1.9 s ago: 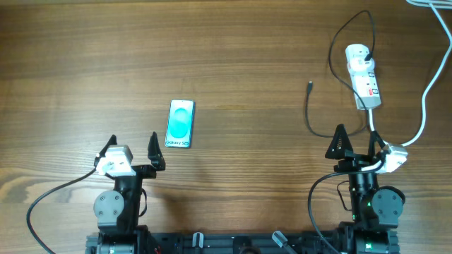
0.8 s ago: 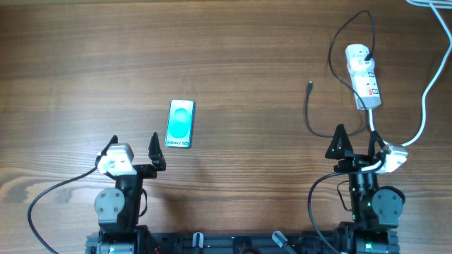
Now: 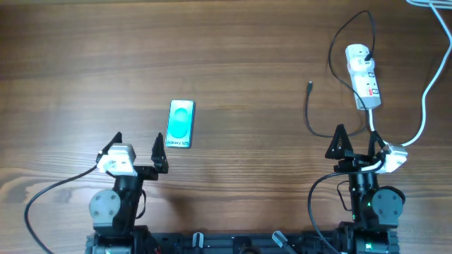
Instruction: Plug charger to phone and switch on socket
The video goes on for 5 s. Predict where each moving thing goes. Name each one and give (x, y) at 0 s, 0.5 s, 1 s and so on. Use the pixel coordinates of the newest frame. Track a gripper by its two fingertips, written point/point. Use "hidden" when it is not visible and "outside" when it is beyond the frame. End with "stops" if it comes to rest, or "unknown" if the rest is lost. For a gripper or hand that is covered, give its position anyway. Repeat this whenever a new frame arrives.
Galaxy S25 phone with blue screen: (180, 123) (180, 123) (180, 123) (180, 123) (180, 123) (179, 123) (179, 123) (179, 123) (180, 123) (185, 121) (200, 114)
robot's left gripper: (121, 134)/(158, 134) (123, 105)/(164, 108) (151, 109)/(187, 112) (161, 118)/(193, 121) (163, 125)/(194, 129) (170, 127)/(190, 126) (164, 132)/(195, 126) (162, 126)/(193, 121) (170, 124)/(189, 122) (175, 126)/(194, 123) (200, 107)/(219, 99)

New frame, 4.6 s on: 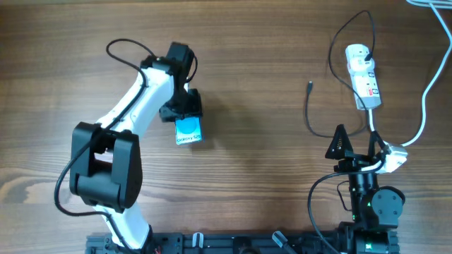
Galaxy S25 phone with blue screen: (186, 120) (203, 112) (220, 105) (225, 101) (219, 98) (204, 94) (198, 93) (208, 93) (224, 93) (234, 93) (234, 95)
robot's left gripper: (177, 120)/(197, 117) (209, 106)/(228, 97) (217, 109)/(232, 93) (216, 110)/(230, 93) (216, 105)/(230, 87) (191, 97)/(209, 85) (189, 93)/(207, 81) (198, 92)/(214, 77) (217, 89)/(233, 73) (229, 96)/(246, 81) (226, 96)/(244, 82)
robot's right gripper: (340, 126)/(372, 131) (340, 126)/(372, 131) (340, 126)/(372, 131) (340, 126)/(372, 131) (340, 126)/(372, 131) (334, 126)/(356, 131) (301, 142)/(320, 141) (253, 128)/(273, 122) (222, 99)/(240, 93) (232, 89)/(240, 89) (235, 91)/(238, 92)

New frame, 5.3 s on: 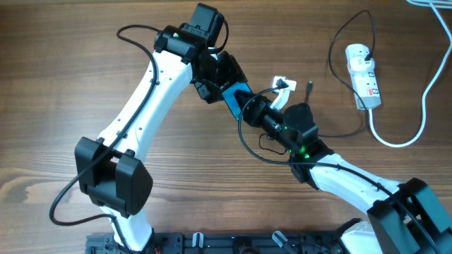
Galaxy S25 phone with blue screen: (234, 95) (236, 95) (228, 108) (227, 104) (223, 95) (216, 96) (217, 96) (219, 99) (221, 102) stops
robot's left gripper: (226, 96)/(244, 82) (207, 89)/(236, 67) (157, 99)/(186, 71) (201, 107)/(218, 85) (213, 90)/(218, 83) (213, 87)/(213, 86) (210, 84)/(211, 84) (225, 91)/(225, 90) (226, 94)/(226, 93) stops
robot's right gripper: (237, 93)/(237, 93) (239, 93)/(239, 94) (231, 112)/(231, 113) (234, 103)/(234, 104) (223, 98)/(223, 99) (224, 99)/(223, 105) (242, 112)/(250, 122) (306, 140)/(324, 153) (306, 144)/(325, 159) (315, 117)/(334, 132) (303, 91)/(319, 99)

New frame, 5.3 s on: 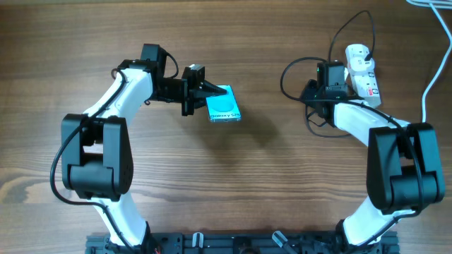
Galaxy S25 phone with blue screen: (222, 104) (222, 104) (222, 103) (222, 100) (222, 99) (222, 99) (222, 98) (223, 92) (224, 82) (224, 75) (224, 74)
black charger cable plug: hidden hidden hidden (282, 101) hidden hidden hidden hidden (239, 127) (230, 117) (229, 117)
robot's left gripper: (226, 95)/(226, 94) (226, 95)/(226, 94) (226, 95)/(226, 94) (226, 87)/(226, 86) (226, 87)/(226, 86) (226, 87)/(226, 86) (226, 87)/(226, 86) (227, 78)/(227, 77) (228, 68)/(228, 68) (228, 61)/(228, 60) (227, 60)/(227, 60)
robot's right gripper: (309, 91)/(319, 95) (307, 92)/(313, 95) (309, 96)/(309, 96) (299, 120)/(299, 120) (281, 109)/(294, 108) (282, 105)/(284, 105) (280, 110)/(280, 110) (274, 129)/(274, 129) (241, 133)/(241, 132) (231, 120)/(231, 120) (230, 123)/(230, 123)

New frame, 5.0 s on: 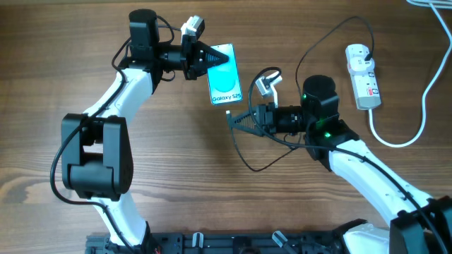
Galaxy S25 phone with blue screen: (224, 74) (224, 74) (224, 74) (224, 74) (225, 71) (227, 69) (230, 73) (226, 75) (222, 77) (218, 79) (218, 85)
black charger cable plug: (229, 117) (229, 114) (229, 112) (229, 110) (230, 108) (233, 106) (236, 111) (232, 113) (228, 116) (225, 119) (226, 125)
robot's left gripper: (227, 60)/(227, 60) (227, 60)/(227, 60) (227, 60)/(227, 60) (227, 60)/(227, 60) (230, 57)/(230, 57) (233, 52)/(233, 51) (235, 59)/(235, 59) (223, 58)/(222, 58) (219, 55)/(219, 55) (221, 65)/(221, 65) (222, 72)/(222, 72)
robot's right gripper: (230, 123)/(230, 123) (228, 119)/(228, 119) (229, 117)/(229, 117) (230, 115)/(230, 115) (230, 111)/(230, 111) (234, 107)/(234, 107) (237, 111)/(237, 111) (239, 109)/(243, 109) (222, 118)/(224, 117) (224, 122)/(224, 122) (223, 126)/(223, 126)

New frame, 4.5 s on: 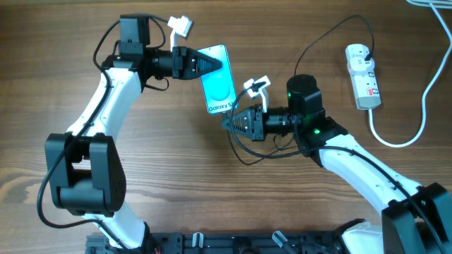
Galaxy S25 phone with blue screen: (218, 79) (218, 85) (218, 91) (226, 100) (246, 119) (246, 121) (246, 120) (247, 119) (248, 119) (250, 118) (256, 118)
black charger cable plug: (225, 119) (226, 125) (227, 131) (230, 136) (248, 150) (249, 150) (249, 150) (250, 149) (251, 149) (253, 148) (257, 147)
robot's left gripper: (221, 65)/(221, 65) (222, 72)/(222, 72) (223, 78)/(223, 78) (222, 80)/(222, 80) (251, 108)/(252, 108) (249, 110)/(254, 109) (246, 109)/(254, 107) (245, 107)/(255, 103) (244, 106)/(257, 102) (242, 105)/(256, 101) (223, 97)/(240, 92)
robot's right gripper: (224, 122)/(224, 122) (223, 126)/(223, 126) (223, 130)/(224, 130) (264, 122)/(284, 121) (306, 135)/(337, 138) (310, 131)/(342, 136) (320, 127)/(351, 139) (320, 127)/(351, 140) (321, 128)/(352, 141) (321, 128)/(352, 142) (337, 129)/(359, 142)

